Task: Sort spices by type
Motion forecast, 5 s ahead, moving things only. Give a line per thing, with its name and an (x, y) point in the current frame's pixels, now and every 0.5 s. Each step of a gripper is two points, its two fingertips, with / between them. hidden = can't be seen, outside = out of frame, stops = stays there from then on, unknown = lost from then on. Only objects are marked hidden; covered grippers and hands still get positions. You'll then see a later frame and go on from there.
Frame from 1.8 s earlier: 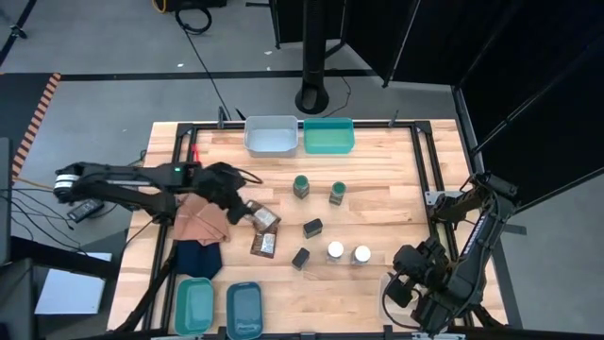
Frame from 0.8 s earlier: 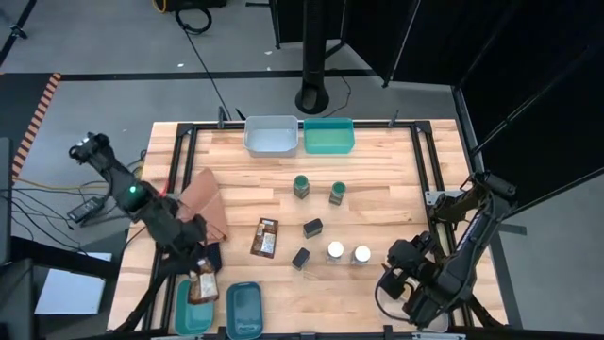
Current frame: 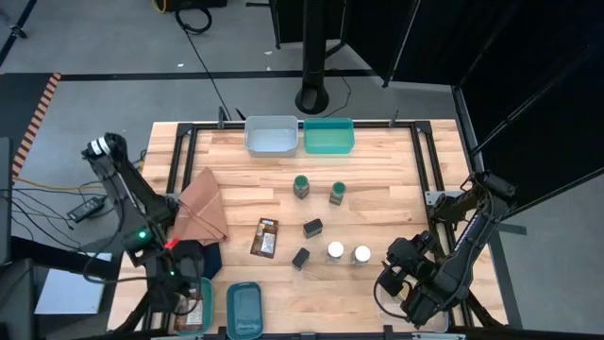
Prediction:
brown spice packet with white label: (189, 312) (192, 306) (194, 305) stops
robot's left gripper: (190, 293)/(189, 294) (193, 289)/(192, 290) (194, 287)/(192, 293) (191, 287)/(188, 296) (191, 283)/(186, 300) (214, 261)/(211, 279) (255, 212)/(255, 229) (275, 208)/(270, 223) (274, 216)/(269, 229) (270, 227)/(269, 229) (271, 220)/(271, 221)

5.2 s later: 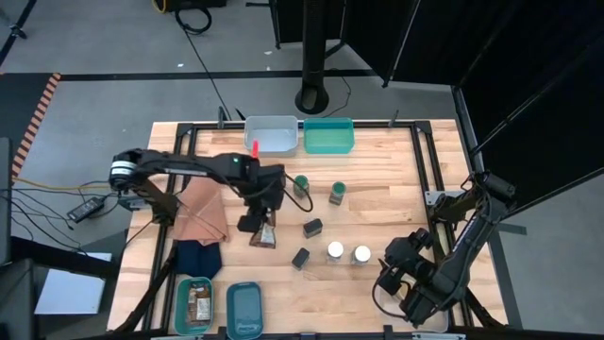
brown spice packet with white label: (263, 230) (231, 250) (212, 270) (203, 290) (193, 309) (191, 316) (193, 316) (195, 316) stops
robot's left gripper: (266, 216)/(266, 217) (230, 227)/(230, 228) (204, 267)/(204, 268) (192, 293)/(192, 294) (190, 297)/(189, 298) (192, 298)/(191, 300) (192, 294)/(191, 300) (187, 287)/(185, 296) (196, 327)/(192, 335) outside outside

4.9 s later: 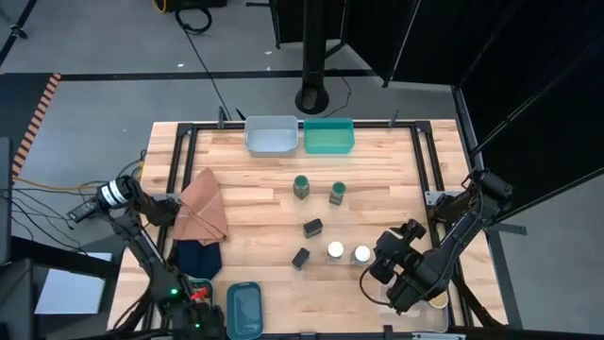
sea-green plastic bin: (194, 306) (194, 306) (194, 303) (195, 302) (195, 301) (195, 297) stops
robot's left gripper: outside outside outside (201, 324)/(201, 324) (204, 312)/(204, 312) (199, 304)/(199, 304) (197, 315)/(197, 315) (205, 325)/(205, 325) (205, 322)/(205, 322) (193, 319)/(193, 319) (193, 308)/(193, 308)

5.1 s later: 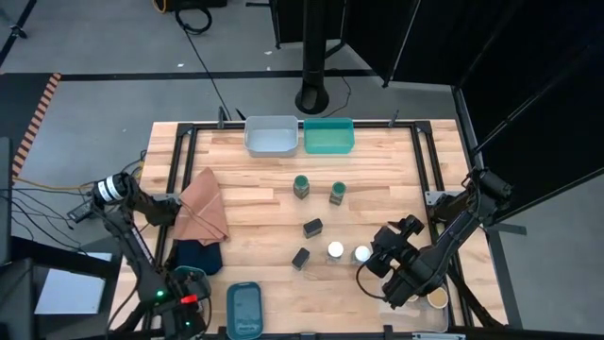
robot's left gripper: (194, 308)/(194, 308) (192, 302)/(192, 302) (185, 308)/(185, 308) (213, 291)/(213, 291) (214, 304)/(214, 304) (202, 308)/(202, 308) (197, 304)/(197, 304) (202, 303)/(202, 303) (198, 310)/(198, 310) (203, 303)/(203, 303) (217, 294)/(217, 294)

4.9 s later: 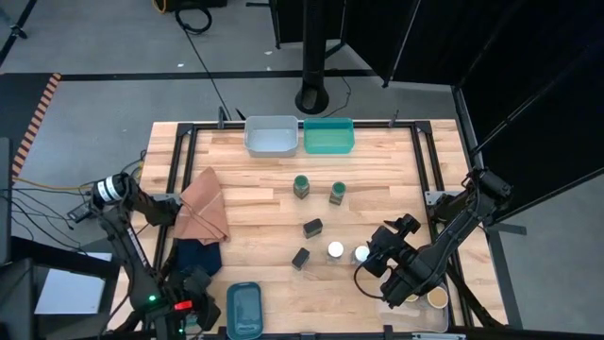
robot's left gripper: (214, 300)/(214, 300) (216, 292)/(216, 292) (213, 299)/(213, 299) (207, 306)/(207, 306) (196, 309)/(196, 309) (217, 305)/(217, 305) (209, 312)/(209, 312) (203, 314)/(203, 314) (212, 305)/(212, 305) (206, 308)/(206, 308) (201, 311)/(201, 311)

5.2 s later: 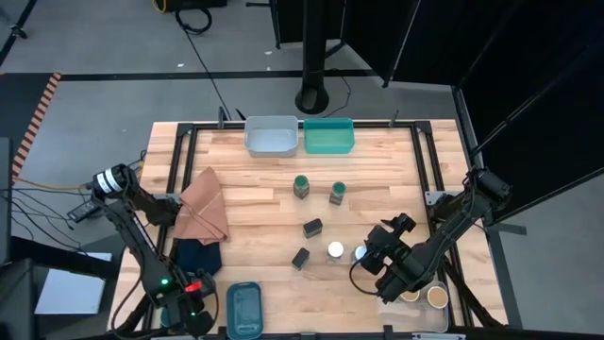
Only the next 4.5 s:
sea-green plastic bin: (184, 302) (187, 300) (187, 300) (190, 300) (193, 300) stops
robot's left gripper: (198, 313)/(198, 313) (192, 314)/(192, 314) (193, 310)/(193, 310) (194, 310)/(194, 310) (211, 309)/(211, 309) (213, 306)/(214, 306) (215, 288)/(216, 289) (230, 228)/(230, 229) (232, 203)/(233, 204) (232, 202)/(233, 204)
robot's right gripper: (366, 240)/(382, 221) (366, 239)/(382, 221) (366, 239)/(381, 221) (366, 240)/(382, 221) (367, 239)/(383, 220) (367, 239)/(383, 220) (365, 236)/(380, 217) (352, 213)/(368, 194) (305, 211)/(315, 185) (278, 221)/(287, 193)

